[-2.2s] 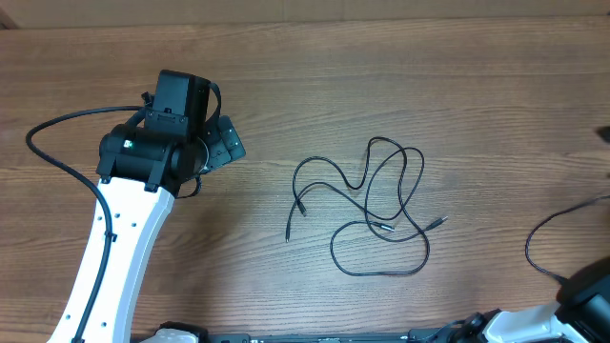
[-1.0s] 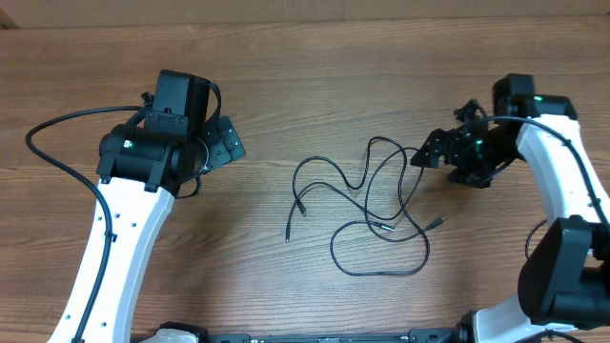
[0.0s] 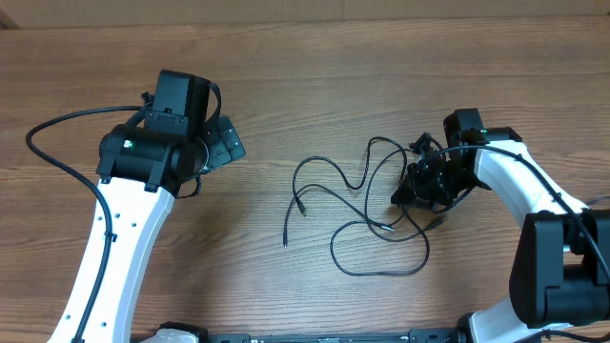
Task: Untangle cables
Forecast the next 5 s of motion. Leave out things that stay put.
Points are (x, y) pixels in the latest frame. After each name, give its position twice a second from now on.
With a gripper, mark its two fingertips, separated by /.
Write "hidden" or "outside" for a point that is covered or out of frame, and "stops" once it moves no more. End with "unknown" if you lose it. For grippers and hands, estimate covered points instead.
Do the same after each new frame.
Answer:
black cable with black plugs: (373, 198) (375, 205) (398, 191) (419, 173) (439, 156) (489, 147) (515, 146) (548, 148) (558, 146) stops
robot's right gripper: (394, 201)/(395, 202) (395, 190)/(395, 190) (411, 157)/(411, 157) (433, 129)/(433, 129) (458, 104)/(458, 104) (518, 82)/(518, 82) (567, 63)/(567, 63) outside outside outside (606, 114)/outside

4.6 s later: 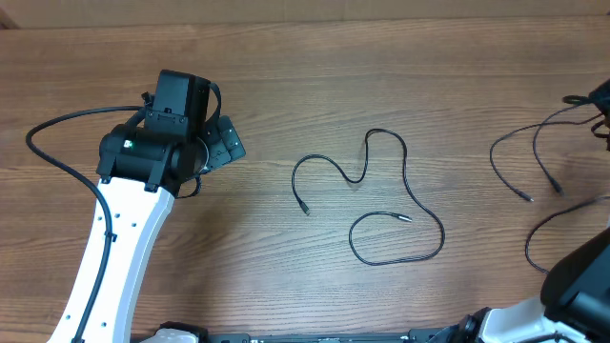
black cable with black plugs: (560, 143) (560, 149) (560, 155) (560, 157) stops
robot's right gripper: outside (597, 108)/outside (576, 119)/(608, 155) (548, 141)/(581, 177) (530, 107)/(553, 144) (467, 104)/(493, 136) (396, 119)/(431, 139) (371, 129)/(410, 142) (363, 147)/(401, 157) (335, 152)/(372, 156) (342, 160)/(373, 163)

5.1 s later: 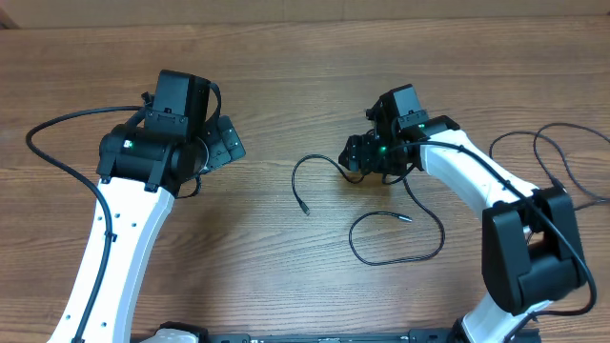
black cable with silver plug: (375, 197) (375, 197) (375, 197) (378, 198) (382, 152) (420, 62) (541, 36) (587, 67) (575, 68) (564, 69) (558, 64)
robot's right gripper: (343, 160)/(371, 164) (349, 161)/(364, 163) (357, 163)/(357, 163) (362, 169)/(362, 169) (385, 70)/(385, 70) outside outside outside outside (592, 30)/(592, 30) (558, 52)/(604, 70)

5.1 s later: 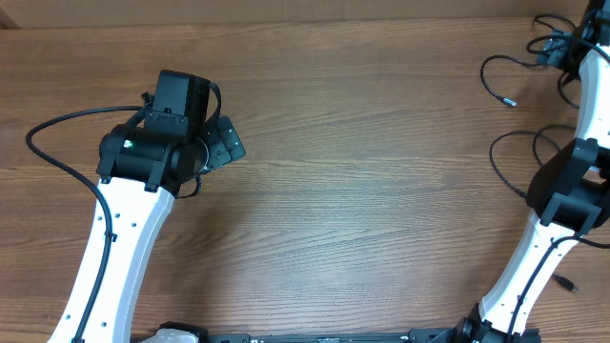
robot's left gripper: (181, 166)/(230, 142) (181, 166)/(230, 142) (181, 166)/(230, 142) (181, 166)/(230, 142) (181, 166)/(230, 142) (181, 166)/(230, 142) (181, 166)/(230, 142) (182, 164)/(231, 140) (201, 153)/(249, 139) (207, 156)/(254, 156) (198, 167)/(249, 178)
robot's right gripper: (556, 55)/(602, 74) (543, 34)/(586, 60) (523, 47)/(567, 80) (464, 55)/(507, 80) stops

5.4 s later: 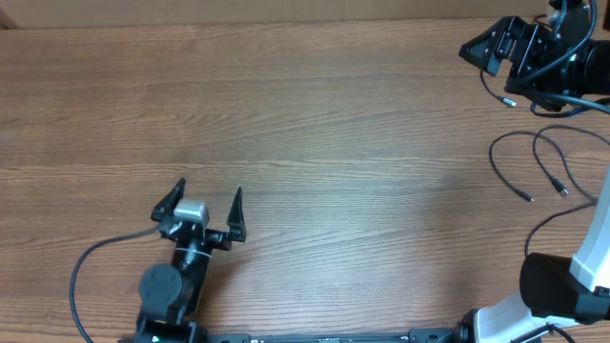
robot's left gripper: (188, 180)/(239, 189) (185, 199)/(235, 205) (160, 201)/(211, 200) stops
robot's right gripper: (463, 55)/(506, 80) (463, 55)/(506, 80) (463, 55)/(506, 80) (463, 55)/(506, 80) (463, 55)/(506, 80) (463, 55)/(506, 80) (473, 57)/(521, 82) (468, 83)/(516, 104) (446, 140)/(488, 154) (446, 156)/(490, 161) (442, 170)/(484, 168)

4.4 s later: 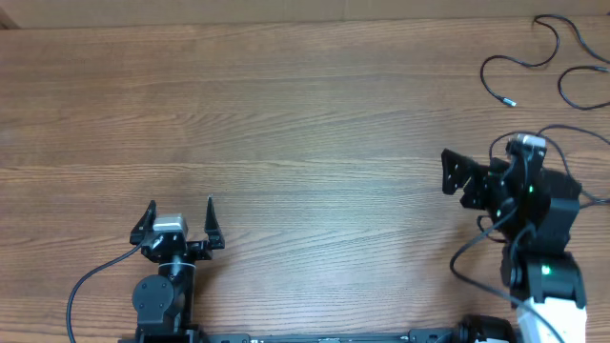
robot's right gripper: (446, 153)/(489, 160) (443, 167)/(486, 166) (443, 181)/(487, 179) (439, 193)/(488, 189) (433, 196)/(485, 186) (437, 194)/(489, 187) stops

